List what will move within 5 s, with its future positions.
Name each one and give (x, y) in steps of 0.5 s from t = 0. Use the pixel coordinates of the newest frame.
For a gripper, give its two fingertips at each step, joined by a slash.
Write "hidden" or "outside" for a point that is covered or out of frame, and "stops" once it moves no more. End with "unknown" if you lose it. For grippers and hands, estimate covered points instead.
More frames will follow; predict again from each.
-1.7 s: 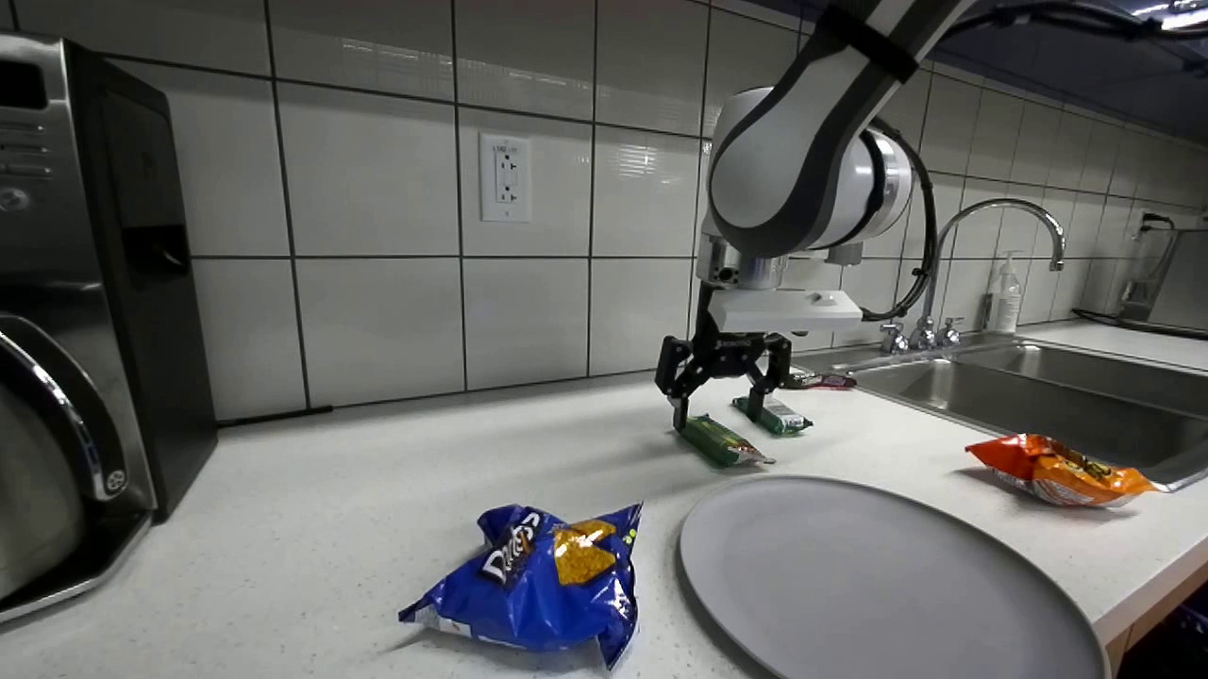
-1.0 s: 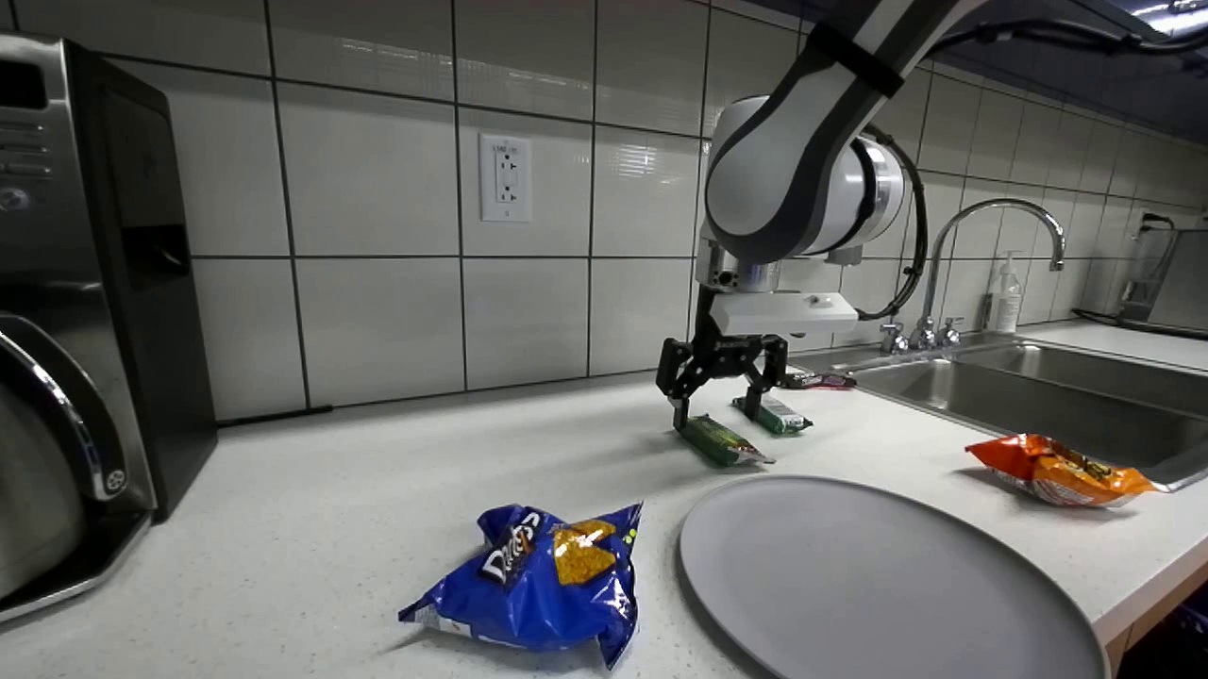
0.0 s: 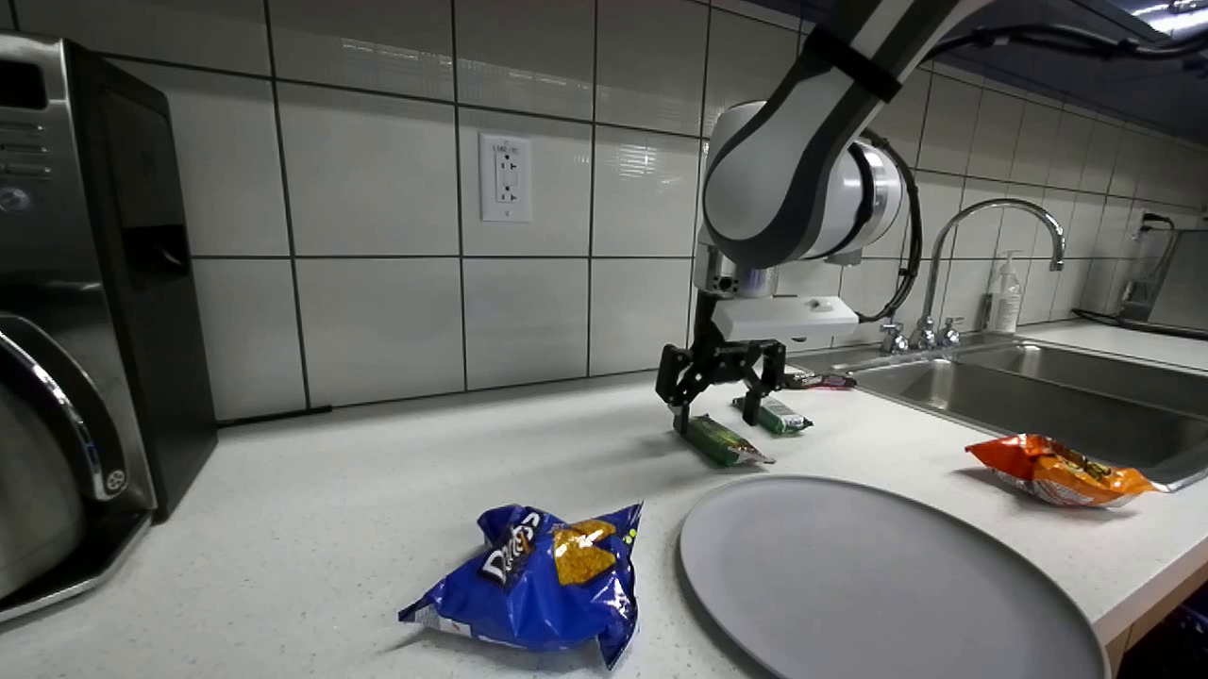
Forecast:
green granola bar: (723, 441) (723, 441) (722, 440) (721, 438) (720, 433) (724, 432) (735, 436) (740, 449) (740, 469) (740, 488) (743, 502)
gripper: (745, 422)/(683, 433) (746, 431)/(687, 442) (731, 441)/(704, 447) (730, 439)/(703, 444) (727, 432)/(699, 436) (730, 430)/(699, 433) (744, 436)/(709, 437) (760, 442)/(721, 442) (744, 460)/(701, 456) (758, 491)/(712, 484) (786, 509)/(738, 502)

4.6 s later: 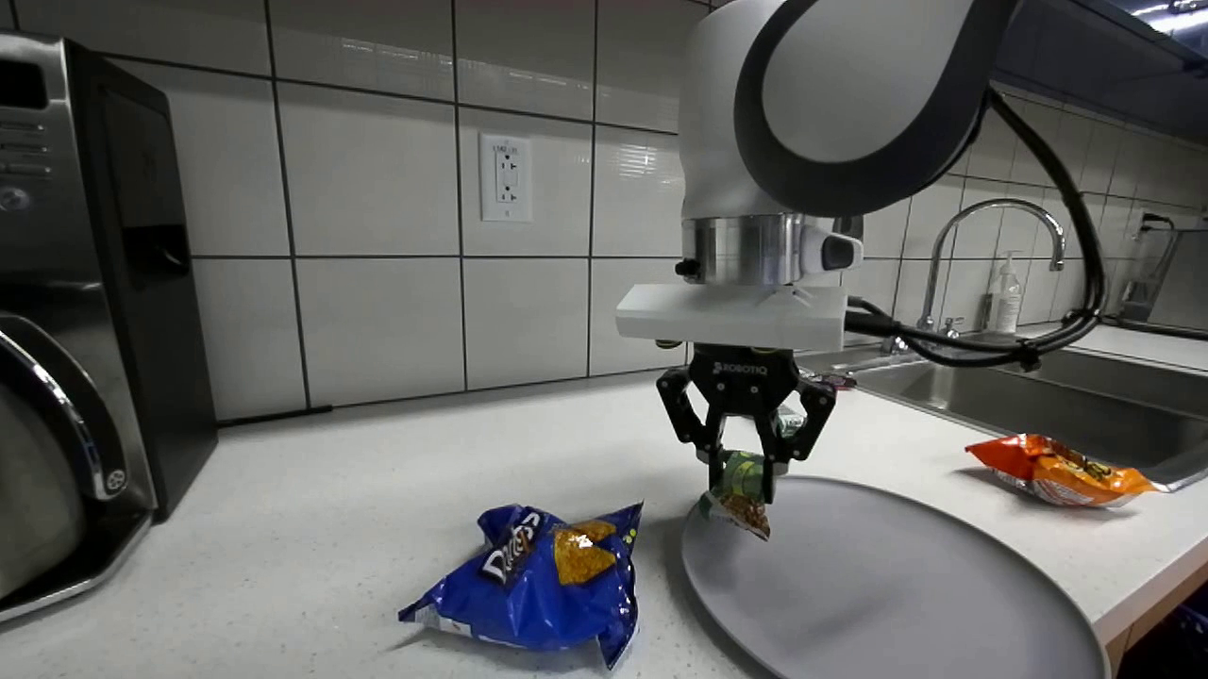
green granola bar: (740, 492) (744, 505) (749, 517) (753, 528) stops
gripper: (764, 495)/(718, 488) (788, 511)/(740, 504) (794, 512)/(746, 505) (816, 507)/(727, 495) (822, 497)/(716, 483) (828, 469)/(726, 457) (851, 437)/(756, 431) (873, 410)/(786, 410) (854, 406)/(777, 411) (820, 404)/(751, 410) (812, 404)/(748, 406)

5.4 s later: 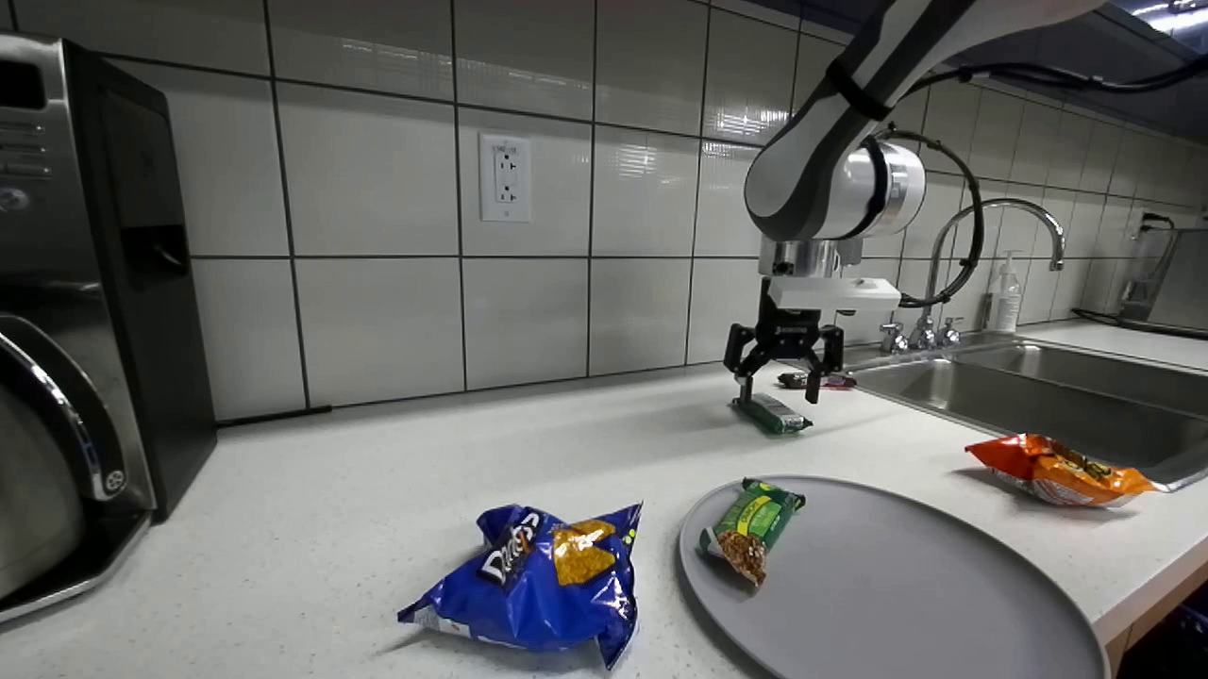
green snack bar with white label: (772, 415) (772, 415) (773, 414) (773, 410) (769, 402) (771, 397) (787, 400) (800, 420) (811, 449) (819, 473) (827, 496)
gripper: (808, 402)/(749, 404) (803, 408)/(747, 413) (791, 415)/(756, 418) (781, 413)/(758, 415) (774, 406)/(751, 407) (778, 400)/(753, 400) (797, 404)/(767, 404) (814, 424)/(779, 423) (828, 455)/(787, 453) (857, 482)/(812, 479) (857, 506)/(812, 500)

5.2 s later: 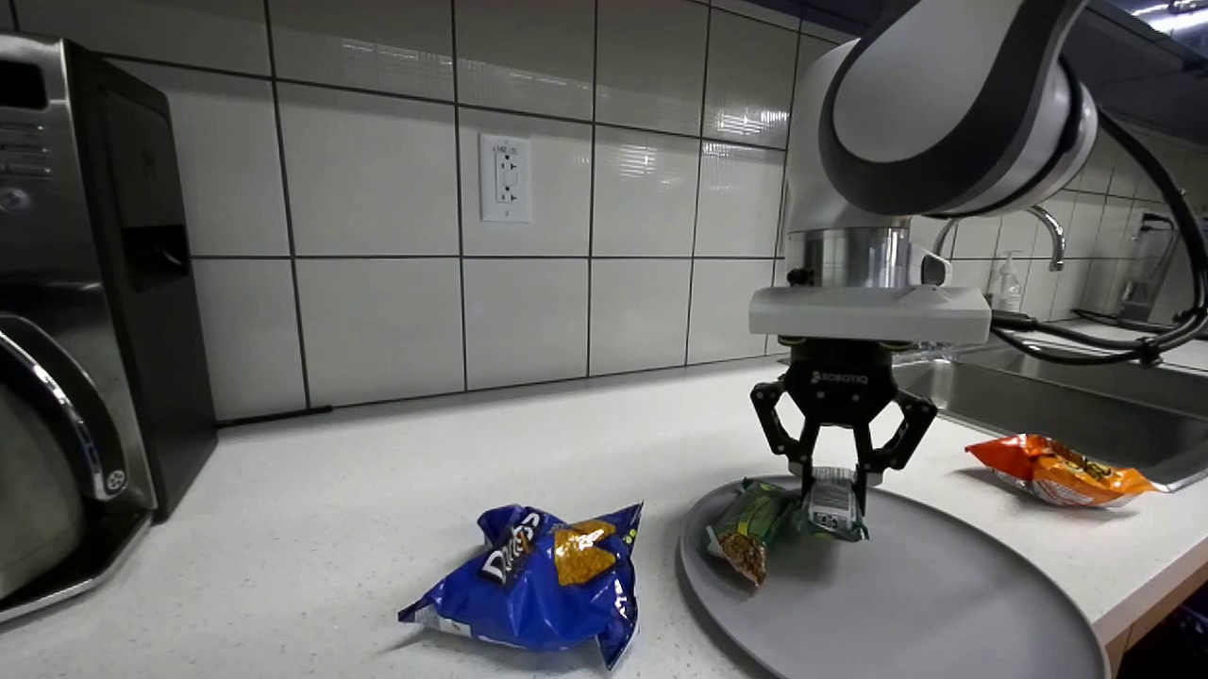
gripper: (855, 509)/(809, 503) (861, 522)/(803, 514) (887, 512)/(778, 498) (885, 497)/(779, 484) (880, 460)/(782, 450) (906, 428)/(817, 425) (931, 406)/(854, 410) (912, 397)/(848, 403) (905, 383)/(854, 392) (920, 365)/(884, 377) (910, 363)/(889, 376)

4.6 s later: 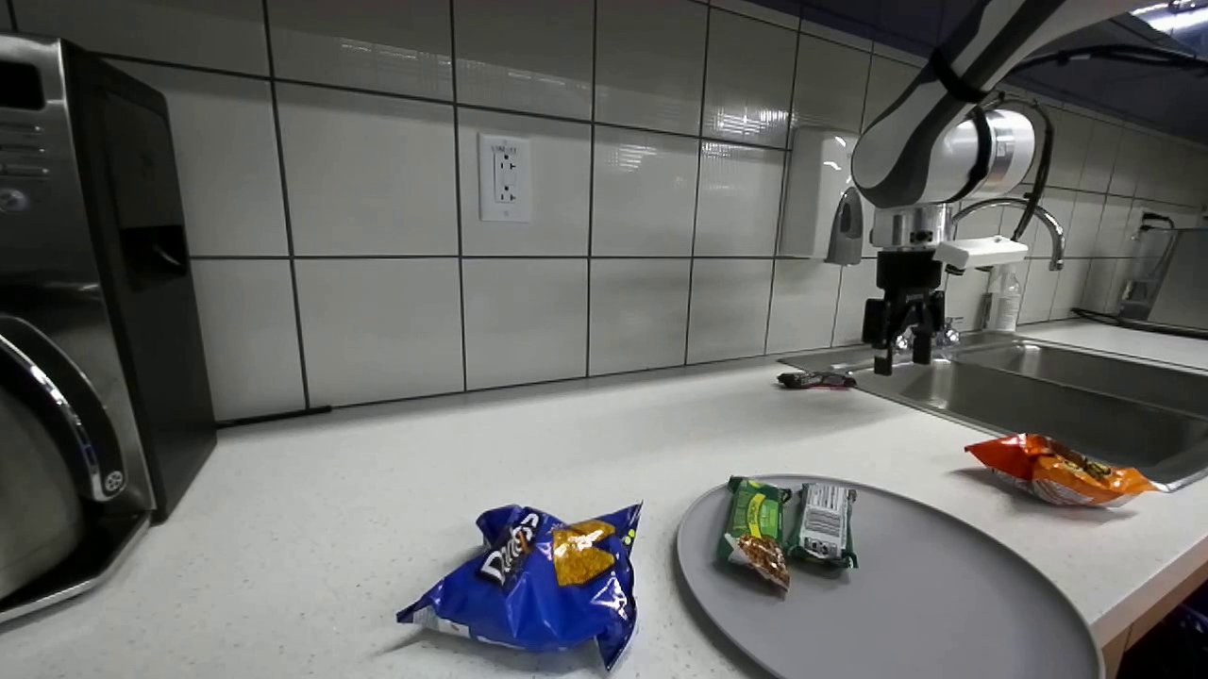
gripper: (919, 364)/(887, 376) (907, 363)/(888, 377) (886, 366)/(877, 382) (867, 365)/(863, 382) (852, 364)/(851, 382) (836, 368)/(839, 385) (829, 369)/(833, 386) (832, 379)/(835, 389) stops

